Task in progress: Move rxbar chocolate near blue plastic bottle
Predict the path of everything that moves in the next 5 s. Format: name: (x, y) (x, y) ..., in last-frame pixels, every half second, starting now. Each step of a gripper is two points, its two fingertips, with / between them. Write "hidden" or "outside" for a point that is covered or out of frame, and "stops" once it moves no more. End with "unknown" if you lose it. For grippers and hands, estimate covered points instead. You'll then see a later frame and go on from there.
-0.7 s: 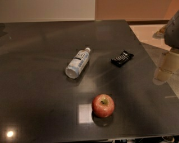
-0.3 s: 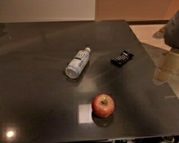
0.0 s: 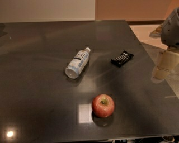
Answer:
robot gripper: (150, 35)/(156, 82) (140, 35)/(149, 76) (133, 34)/(146, 69) (128, 34)/(143, 65) (123, 37)/(140, 64) (121, 42)/(137, 66) (119, 47)/(135, 68) (118, 51)/(132, 68) (120, 54)/(128, 65) (121, 56)/(126, 63) (120, 56)/(125, 63)

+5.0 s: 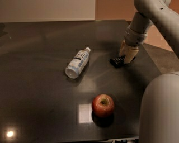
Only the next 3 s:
black rxbar chocolate bar: (122, 60) (122, 60) (118, 59) (112, 59) (106, 62) (102, 64) (98, 66)
robot gripper: (120, 56)/(125, 63) (120, 56)/(125, 63) (116, 56)/(121, 63) (110, 55)/(115, 62) (105, 58)/(109, 65) (100, 60)/(104, 68) (97, 62)/(101, 69)

